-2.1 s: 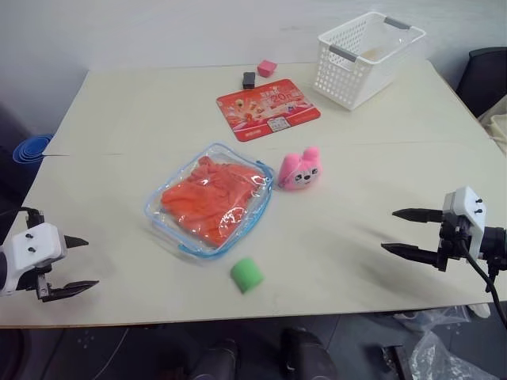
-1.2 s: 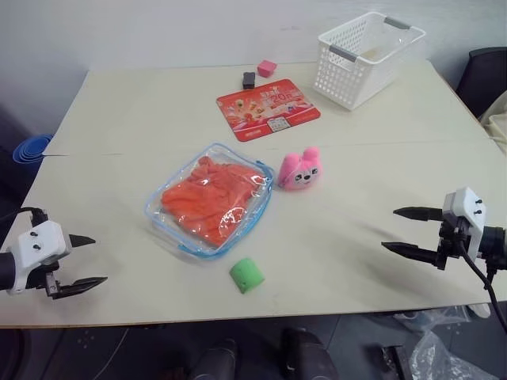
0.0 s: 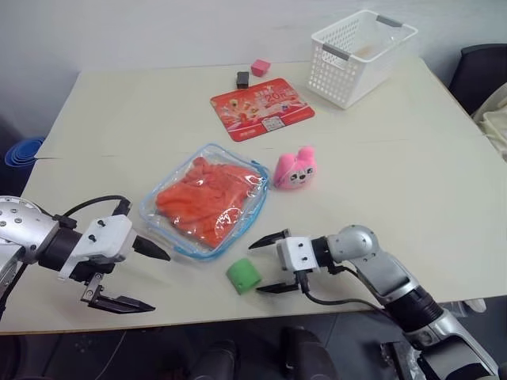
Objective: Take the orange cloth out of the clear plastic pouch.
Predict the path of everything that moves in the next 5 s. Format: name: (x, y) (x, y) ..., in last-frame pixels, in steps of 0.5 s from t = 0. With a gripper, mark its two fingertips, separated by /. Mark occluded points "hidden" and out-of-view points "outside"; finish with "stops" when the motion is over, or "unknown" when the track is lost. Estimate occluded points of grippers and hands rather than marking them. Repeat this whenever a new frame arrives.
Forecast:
green foam block: (243, 275) (240, 275) (289, 248) (384, 212) (431, 222) (449, 226) hidden hidden hidden hidden hidden
clear plastic pouch with blue trim: (205, 201) (202, 202) (208, 201) (216, 199) (209, 201) (211, 200) (217, 196) (223, 205) (252, 215) (264, 214) (262, 212)
orange cloth: (207, 200) (203, 200) (209, 199) (217, 198) (210, 200) (212, 198) (219, 194) (225, 204) (252, 212) (265, 210) (264, 209)
pink plush toy keychain: (295, 169) (291, 169) (296, 169) (303, 170) (297, 169) (298, 169) (306, 170) (308, 180) (333, 201) (348, 212) (348, 213)
left gripper: (170, 259)/(155, 309) (178, 255)/(164, 303) (205, 234)/(197, 282) (239, 210)/(238, 256) (237, 206)/(239, 249) (223, 218)/(230, 255) (214, 232)/(219, 254) (199, 242)/(199, 246) (212, 240)/(210, 244) (225, 232)/(218, 243) (209, 220)/(199, 254)
right gripper: (248, 248)/(256, 289) (238, 253)/(247, 287) (291, 237)/(291, 258) (397, 201)/(384, 220) (461, 201)/(434, 226) (419, 201)/(405, 238) (348, 209)/(349, 256) (349, 205)/(347, 250) (351, 208)/(349, 253) (353, 216)/(351, 259) (364, 212)/(356, 252)

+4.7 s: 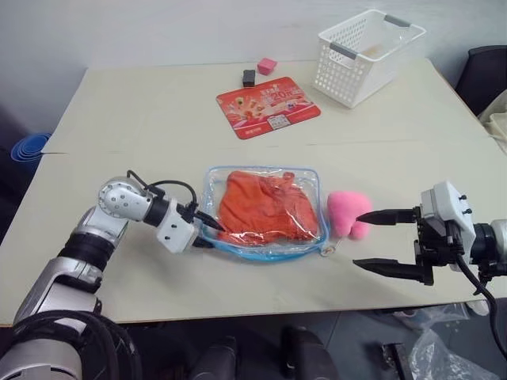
clear plastic pouch with blue trim: (264, 213) (261, 212) (260, 212) (259, 212) (259, 212) (258, 212) (261, 213) (262, 212) (262, 212) (263, 210) (274, 204)
orange cloth: (265, 209) (263, 208) (262, 208) (261, 208) (261, 208) (260, 208) (263, 208) (264, 208) (263, 207) (267, 206) (276, 203)
pink plush toy keychain: (349, 214) (347, 213) (345, 211) (345, 211) (324, 230) (291, 258) (283, 271) (285, 275) (282, 277) (276, 274) (208, 260)
left gripper: (225, 230)/(215, 246) (198, 214)/(189, 259) (220, 209)/(214, 257) (227, 207)/(224, 256) (229, 203)/(228, 251) (238, 207)/(237, 255) (259, 224)/(248, 270) (282, 254)/(263, 290) (280, 274)/(272, 286) (269, 272)/(266, 277) (204, 260)/(204, 266)
right gripper: (355, 218)/(353, 261) (370, 208)/(358, 245) (365, 200)/(353, 219) (359, 203)/(353, 210) (338, 223)/(337, 227) (297, 247)/(299, 257) (302, 228)/(302, 259) (332, 213)/(330, 253) (325, 219)/(325, 246) (319, 229)/(321, 237) (331, 230)/(334, 234)

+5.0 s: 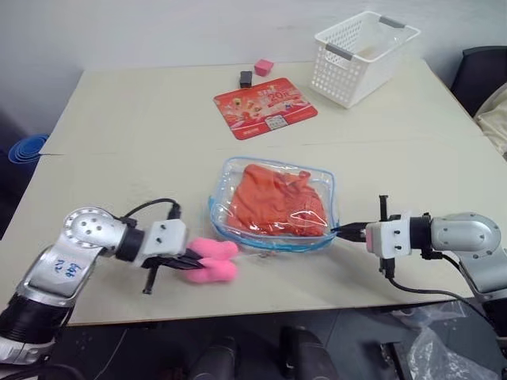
clear plastic pouch with blue trim: (274, 204) (282, 205) (280, 203) (284, 203) (284, 203) (284, 202) (286, 201) (288, 201) (287, 200) (288, 199) (297, 198)
orange cloth: (276, 203) (284, 204) (282, 200) (285, 201) (285, 201) (286, 200) (287, 199) (289, 198) (288, 198) (289, 197) (296, 194)
pink plush toy keychain: (208, 260) (146, 228) (154, 238) (158, 237) (160, 237) (161, 236) (162, 235) (163, 234) (163, 234) (163, 234) (182, 231)
left gripper: (204, 260)/(204, 266) (141, 226)/(141, 230) (150, 229)/(156, 241) (181, 181)/(184, 219) (230, 194)/(222, 233) (253, 205)/(242, 240) (250, 203)/(241, 235) (248, 200)/(241, 230) (248, 204)/(240, 233) (250, 212)/(246, 225) (265, 203)/(264, 206)
right gripper: (331, 230)/(334, 234) (339, 234)/(341, 237) (340, 218)/(342, 234) (364, 211)/(353, 247) (347, 210)/(329, 246) (336, 214)/(315, 247) (331, 220)/(314, 253) (327, 226)/(312, 260) (327, 228)/(312, 261) (326, 226)/(311, 260) (313, 233)/(306, 252)

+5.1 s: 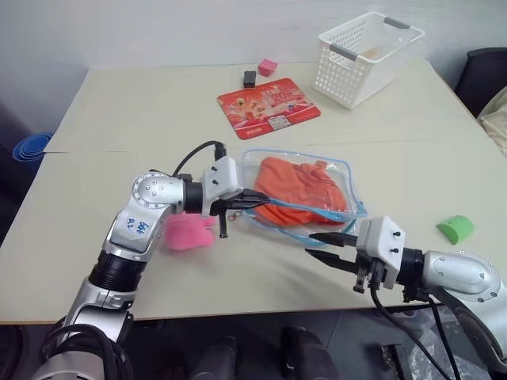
green foam block: (455, 230) (452, 227) (450, 226) (447, 224) (448, 225) (450, 226) (453, 228) (450, 226) hidden (455, 225) (459, 226)
clear plastic pouch with blue trim: (299, 197) (299, 196) (296, 194) (292, 192) (297, 195) (304, 200) (306, 200) (280, 186) (269, 189) (267, 194) (267, 193)
orange cloth: (298, 193) (297, 191) (292, 190) (288, 189) (292, 194) (299, 200) (307, 210) (341, 255) (376, 219) (384, 188) (380, 192)
pink plush toy keychain: (189, 230) (189, 231) (191, 231) (197, 232) (210, 234) (224, 235) (232, 235) (212, 219) (203, 230) (200, 240) (199, 239)
left gripper: (270, 198)/(269, 201) (271, 199)/(270, 202) (274, 199)/(273, 202) (279, 198)/(279, 201) (285, 200)/(285, 203) (291, 203)/(291, 206) (284, 206)/(283, 209) (248, 188)/(247, 191) (235, 209)/(234, 212) (225, 204)/(228, 225) (196, 180)/(204, 218)
right gripper: (309, 236)/(304, 249) (306, 211)/(298, 238) (310, 203)/(296, 225) (297, 201)/(285, 215) (296, 204)/(289, 213) (300, 208)/(298, 213) (314, 212)/(314, 215) (350, 260)/(349, 263) (386, 224)/(385, 228) (415, 187)/(401, 211) (452, 196)/(424, 226)

